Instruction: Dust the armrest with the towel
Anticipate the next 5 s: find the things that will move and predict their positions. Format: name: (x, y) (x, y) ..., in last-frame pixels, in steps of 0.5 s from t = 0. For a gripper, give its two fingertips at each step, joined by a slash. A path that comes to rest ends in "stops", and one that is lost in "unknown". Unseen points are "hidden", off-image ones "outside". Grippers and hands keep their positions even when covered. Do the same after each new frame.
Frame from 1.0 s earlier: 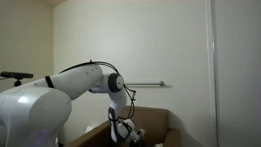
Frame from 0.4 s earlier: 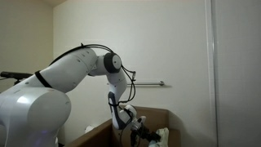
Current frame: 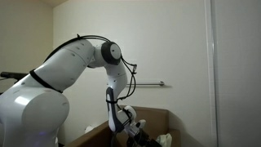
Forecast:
white towel: (164, 143) (166, 145) (168, 145) (168, 145) hidden hidden hidden hidden hidden hidden hidden
gripper: outside outside outside outside outside outside outside outside outside outside (156, 145)/outside

